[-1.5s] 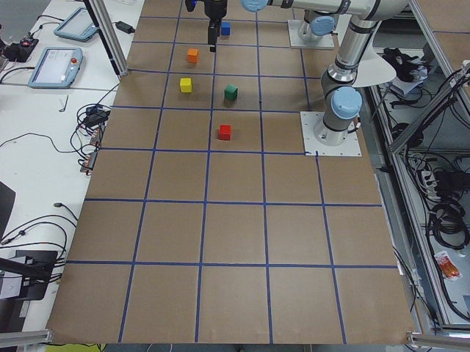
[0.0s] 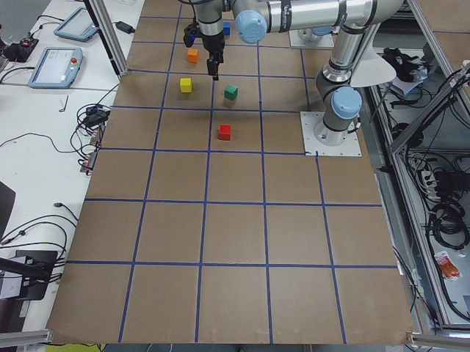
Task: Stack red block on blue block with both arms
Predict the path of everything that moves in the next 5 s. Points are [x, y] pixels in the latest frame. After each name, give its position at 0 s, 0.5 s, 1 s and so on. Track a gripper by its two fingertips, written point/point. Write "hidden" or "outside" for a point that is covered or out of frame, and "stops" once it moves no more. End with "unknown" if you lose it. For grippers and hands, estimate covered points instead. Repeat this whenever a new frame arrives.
red block: [225, 132] [225, 132] [225, 132] [225, 132] [222, 123] [219, 106] [217, 81] [215, 69] [213, 68] stops
robot's left gripper: [216, 80]/[221, 64] [218, 112]/[223, 97] [225, 134]/[229, 119] [226, 140]/[230, 125] [223, 136]/[225, 127] [217, 111]/[219, 103] [215, 81]/[216, 73] [217, 73]/[217, 65] [214, 73]/[214, 66] [210, 76]/[210, 64] [205, 74]/[206, 61]

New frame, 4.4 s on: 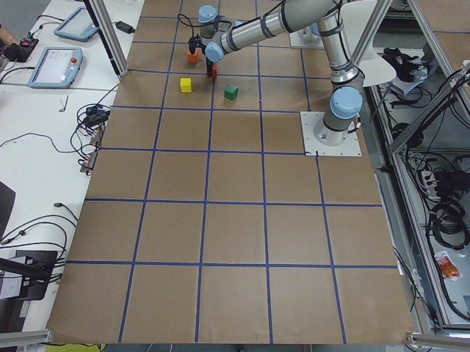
red block: [211, 70] [211, 70] [211, 70] [211, 70] [211, 70] [211, 70] [211, 70] [211, 70] [209, 66] [206, 53] hidden
robot's left gripper: [212, 76]/[212, 66] [206, 74]/[207, 61] [203, 74]/[207, 60] [214, 65]/[219, 51] [212, 57]/[217, 42] [218, 57]/[221, 42] stops
robot's right gripper: outside outside [221, 4]/outside [210, 29]/[210, 19] [208, 55]/[209, 45] [212, 68]/[213, 58] [214, 73]/[215, 64] [214, 76]/[215, 69] [212, 73]/[213, 67] [207, 48]/[209, 43] [212, 19]/[214, 14]

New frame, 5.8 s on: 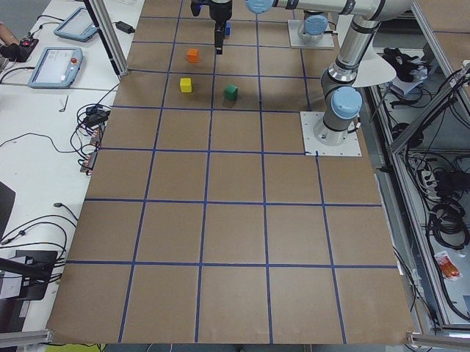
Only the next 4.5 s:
robot's right gripper: [224, 13]/[224, 8] [228, 20]/[227, 15] [228, 22]/[227, 17] [229, 24]/[228, 19] [229, 25]/[228, 19] [229, 24]/[228, 16] [225, 9]/outside outside outside outside

